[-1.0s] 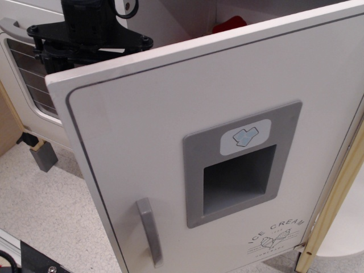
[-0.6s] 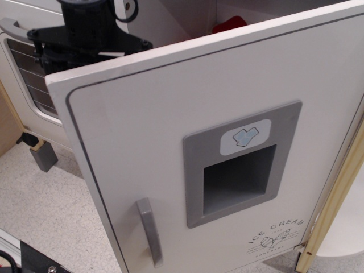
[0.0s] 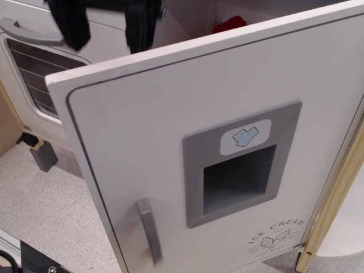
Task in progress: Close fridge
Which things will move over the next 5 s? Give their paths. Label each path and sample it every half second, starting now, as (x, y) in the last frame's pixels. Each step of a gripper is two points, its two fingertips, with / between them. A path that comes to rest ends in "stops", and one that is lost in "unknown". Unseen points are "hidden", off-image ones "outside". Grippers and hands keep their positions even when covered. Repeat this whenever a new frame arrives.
white toy fridge door: (212, 142) (212, 142) (212, 142) (210, 133) (209, 124) (209, 118) (209, 115) (210, 113) (212, 110) (218, 103) (230, 97)
black robot gripper: (78, 50)/(138, 55) (74, 11)/(128, 29) (64, 26)/(111, 57) (72, 20)/(123, 48) (81, 14)/(134, 39) (82, 41)/(140, 65) (78, 88)/(142, 114) (85, 114)/(148, 131) (99, 126)/(156, 127) (113, 102)/(166, 100) (122, 84)/(172, 81)

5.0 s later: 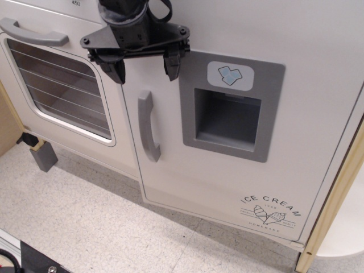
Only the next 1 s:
white toy fridge door: (230, 97) (238, 94) (240, 93)
black robot gripper: (122, 84)/(172, 81) (125, 75)/(174, 69) (118, 77)/(169, 72)

